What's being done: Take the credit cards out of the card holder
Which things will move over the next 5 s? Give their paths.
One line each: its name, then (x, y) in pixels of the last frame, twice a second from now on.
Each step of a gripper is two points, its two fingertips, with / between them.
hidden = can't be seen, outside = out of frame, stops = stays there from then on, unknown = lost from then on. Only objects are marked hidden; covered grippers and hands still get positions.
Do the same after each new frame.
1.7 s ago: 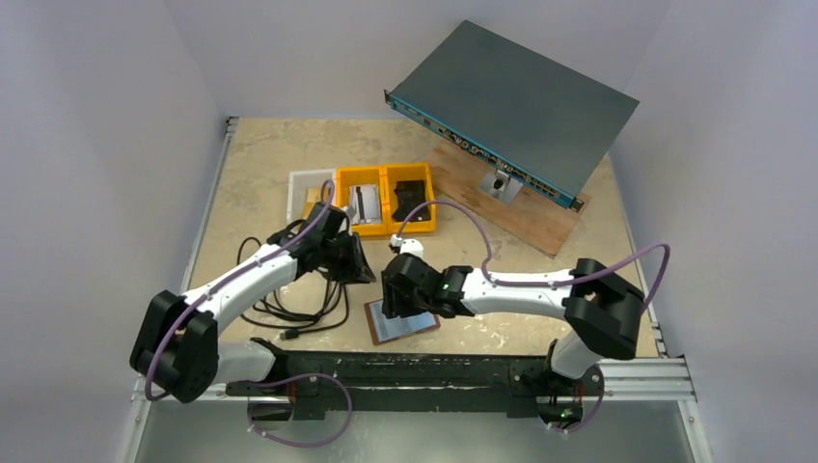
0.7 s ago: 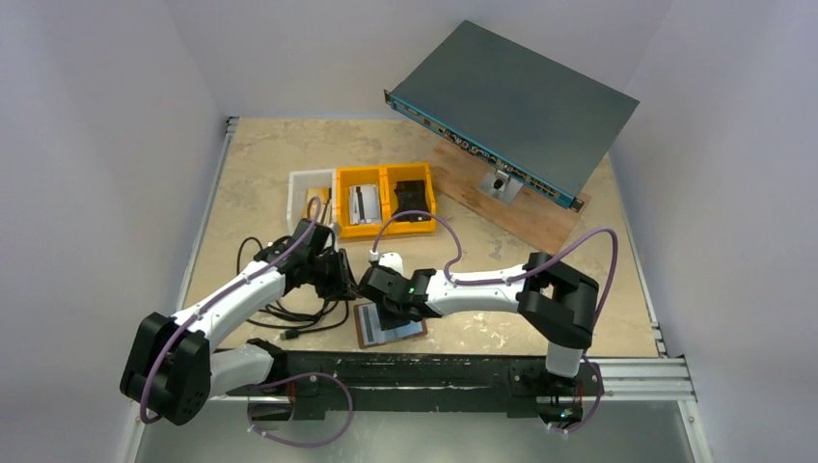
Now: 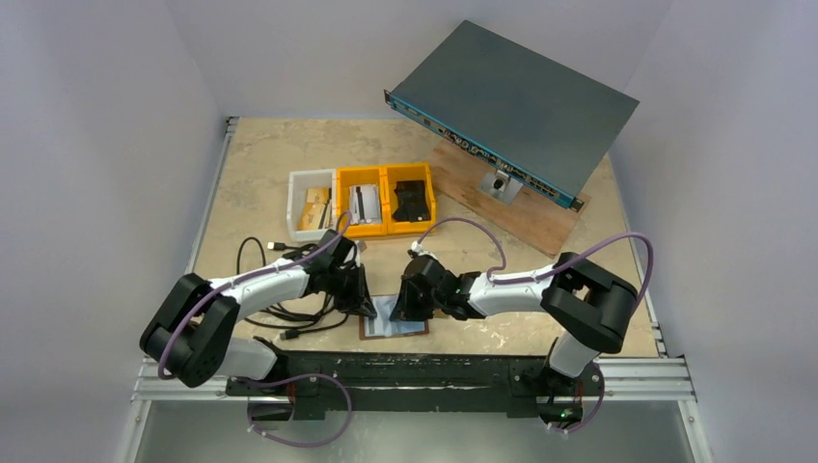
robot's left gripper: (375, 314)/(376, 313) (379, 314)/(379, 313) (383, 306)/(384, 306) (407, 309)/(409, 308) (396, 292)/(400, 291) (364, 302)/(367, 300) (365, 309)/(367, 308) (366, 308)/(368, 307) stops
robot's right gripper: (392, 317)/(394, 317) (387, 313)/(396, 314) (389, 296)/(404, 297) (410, 287)/(426, 289) (406, 297)/(422, 298) (380, 307)/(395, 307) stops

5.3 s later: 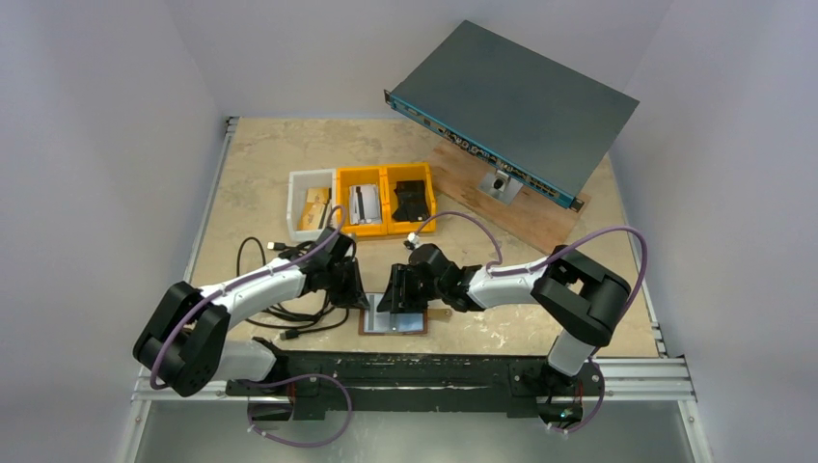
white card with black stripe: (381, 313) (383, 313) (388, 311) (391, 311) (391, 311) (392, 311) (398, 310) (411, 305) (413, 291) (405, 272) (401, 265)
robot's left gripper: (367, 306)/(369, 305) (369, 306)/(370, 306) (377, 306)/(378, 305) (378, 306)/(379, 306) (378, 306)/(379, 306) (378, 306)/(379, 306) (378, 305)/(378, 305) (375, 305)/(376, 305) (373, 287)/(389, 283) (391, 282)/(405, 276) (404, 273)/(405, 273)
robot's right gripper: (379, 308)/(391, 310) (379, 308)/(391, 310) (384, 307)/(395, 309) (396, 307)/(404, 311) (400, 312)/(402, 313) (399, 312)/(401, 313) (407, 308)/(408, 309) (419, 305)/(420, 305) (423, 292)/(424, 293) (414, 273)/(415, 274) (414, 276)/(416, 278)

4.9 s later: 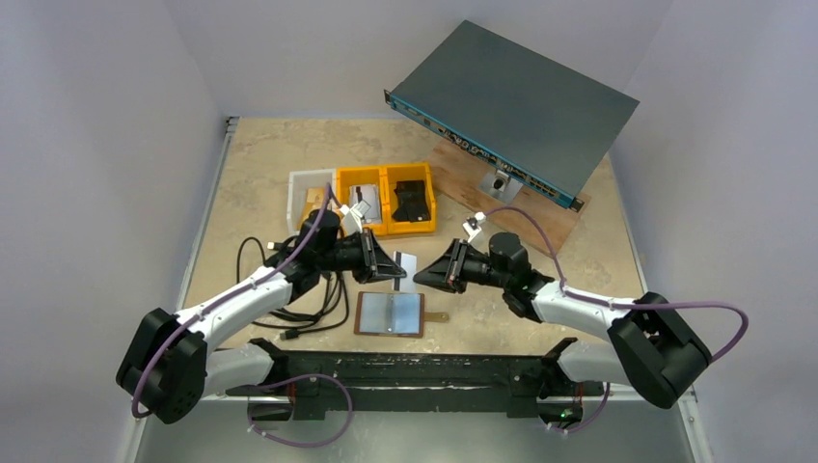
white card with black stripe: (405, 271) (371, 220) (364, 203) stops
robot's left gripper: (404, 273)/(405, 272) (360, 218)/(361, 218) (360, 204)/(361, 203) (351, 202)/(366, 195) (338, 197)/(365, 185) (331, 229)/(359, 219) (325, 275)/(353, 267) (328, 292)/(354, 282) (330, 292)/(356, 282) (338, 296)/(356, 288) (364, 304)/(367, 303)
robot's right gripper: (414, 276)/(416, 278) (422, 258)/(441, 267) (431, 263)/(452, 271) (432, 262)/(454, 269) (434, 263)/(459, 269) (424, 272)/(451, 277) (395, 286)/(420, 288) (377, 300)/(395, 299) (371, 308)/(389, 305) (384, 308)/(387, 307) (384, 308)/(386, 308)

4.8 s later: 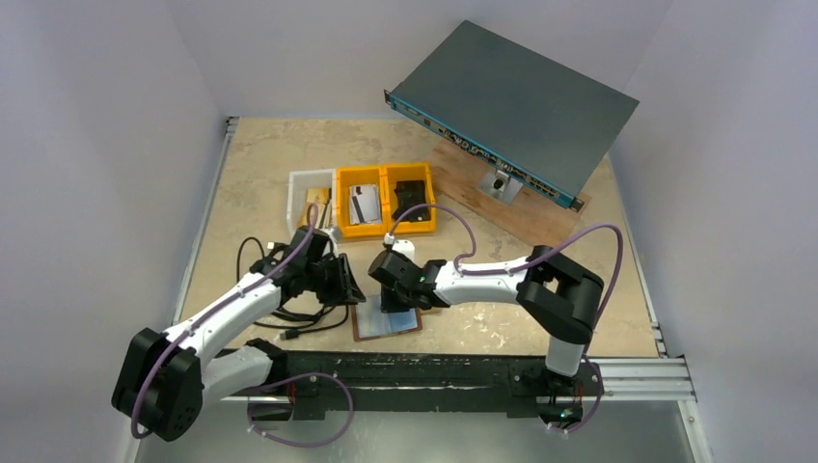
brown card holder with clear sleeves: (386, 316) (387, 316) (388, 316) (394, 316) (400, 316) (415, 321) (426, 324) (426, 324) (424, 323) (409, 316) (406, 311)
robot's left gripper: (358, 301)/(364, 298) (367, 309)/(369, 308) (373, 307)/(375, 306) (377, 307)/(378, 306) (385, 304)/(386, 303) (409, 302)/(410, 302) (430, 308)/(434, 307) (431, 323)/(439, 321) (431, 330)/(432, 329) (430, 316)/(431, 316) (385, 281)/(388, 280)
robot's right gripper: (384, 308)/(386, 308) (384, 308)/(386, 308) (384, 307)/(386, 308) (388, 304)/(397, 304) (395, 299)/(405, 300) (413, 291)/(424, 292) (436, 297)/(448, 299) (458, 313)/(468, 316) (460, 329)/(462, 330) (441, 313)/(443, 314) (434, 280)/(437, 281)

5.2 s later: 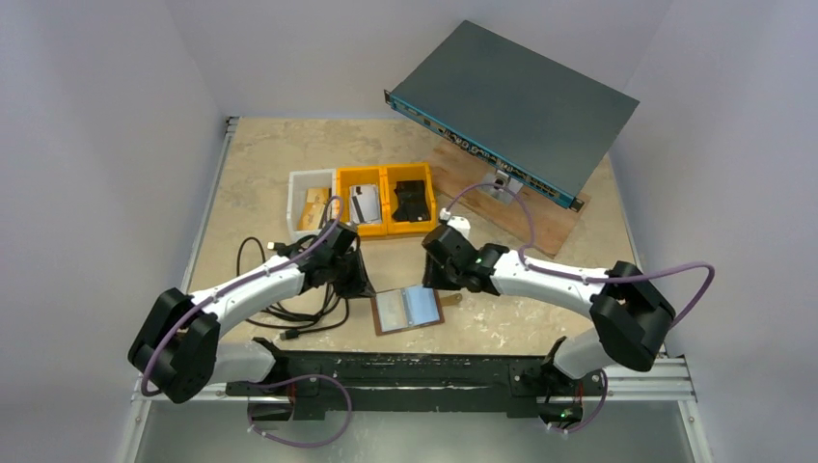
robot's left gripper: (371, 293)/(374, 292) (355, 296)/(362, 293) (358, 298)/(364, 295) (366, 303)/(371, 300) (377, 310)/(382, 308) (378, 310)/(381, 308) (379, 309)/(381, 308) (378, 307)/(379, 306) (381, 306)/(382, 305) (400, 300)/(402, 299) (417, 308)/(419, 307)
robot's right gripper: (424, 281)/(436, 282) (389, 305)/(407, 302) (384, 309)/(401, 305) (388, 309)/(393, 308) (386, 309)/(390, 309) (387, 309)/(391, 310) (390, 310)/(395, 311) (397, 310)/(400, 311) (401, 311)/(404, 312) (408, 294)/(414, 295) (423, 295)/(430, 296)

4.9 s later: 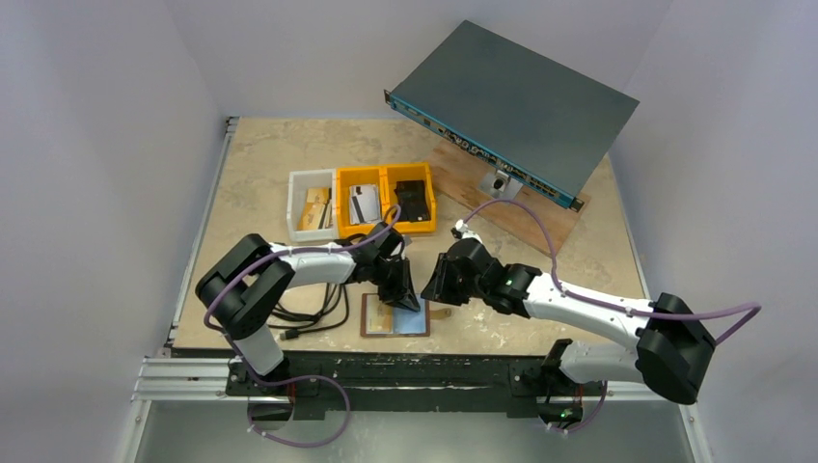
robot's left gripper: (417, 308)/(419, 308) (404, 290)/(407, 289) (366, 297)/(369, 296) (365, 305)/(368, 304) (366, 308)/(369, 307) (369, 310)/(371, 309) stops
robot's right gripper: (422, 294)/(429, 296) (417, 295)/(424, 296) (386, 310)/(394, 310) (387, 311)/(395, 312) (388, 311)/(395, 312) (388, 311)/(395, 312) (392, 311)/(398, 313) (398, 312)/(403, 314) stops

